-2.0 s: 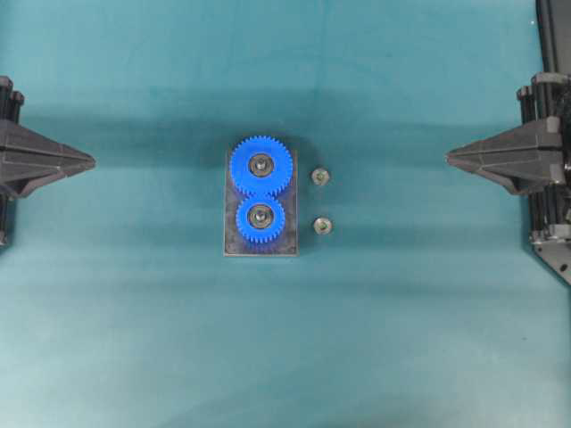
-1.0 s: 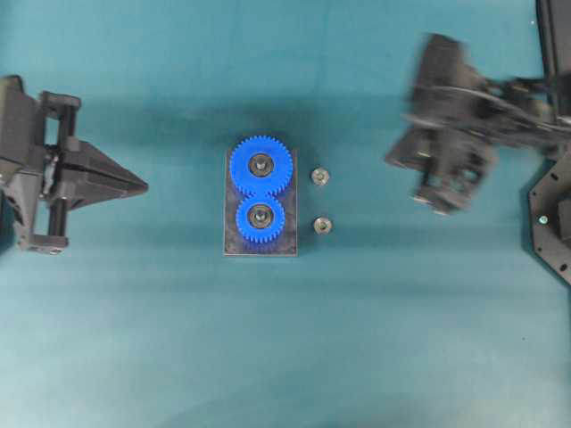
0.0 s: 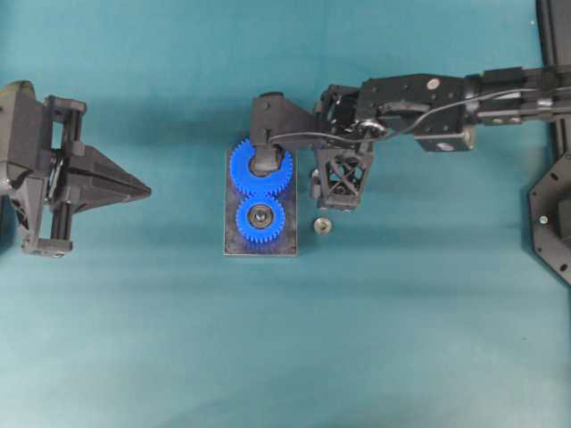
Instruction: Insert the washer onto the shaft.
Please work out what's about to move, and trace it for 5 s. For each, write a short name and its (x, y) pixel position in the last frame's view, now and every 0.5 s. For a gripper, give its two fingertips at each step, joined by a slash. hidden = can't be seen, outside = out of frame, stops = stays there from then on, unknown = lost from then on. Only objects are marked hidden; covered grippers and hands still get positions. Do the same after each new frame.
small metal washer: (320, 177) hidden hidden hidden hidden hidden hidden hidden hidden hidden (260, 164)
robot's right gripper: (319, 195)/(320, 145) (311, 197)/(315, 148) (316, 199)/(322, 151) (317, 197)/(323, 153) (320, 187)/(322, 171) (322, 182)/(325, 165) (284, 168)/(287, 149) (260, 171)/(262, 153) (259, 171)/(261, 153) (258, 172)/(260, 154) (255, 180)/(260, 133)

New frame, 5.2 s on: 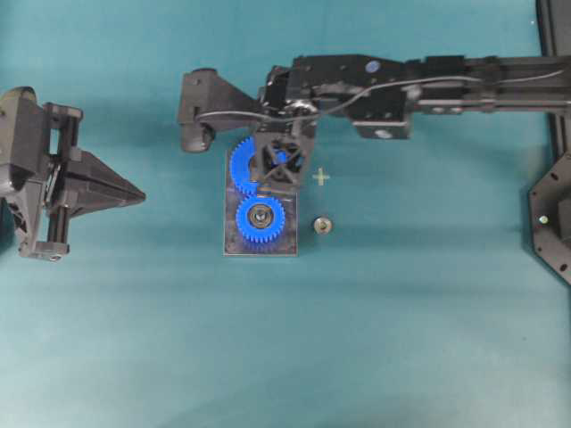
robot's right gripper: (266, 181)/(271, 135) (314, 227)/(318, 180) (316, 245)/(323, 202) (319, 249)/(325, 206) (319, 248)/(325, 207) (320, 237)/(324, 215) (321, 236)/(324, 218) (297, 223)/(300, 203) (259, 218)/(260, 198) stops

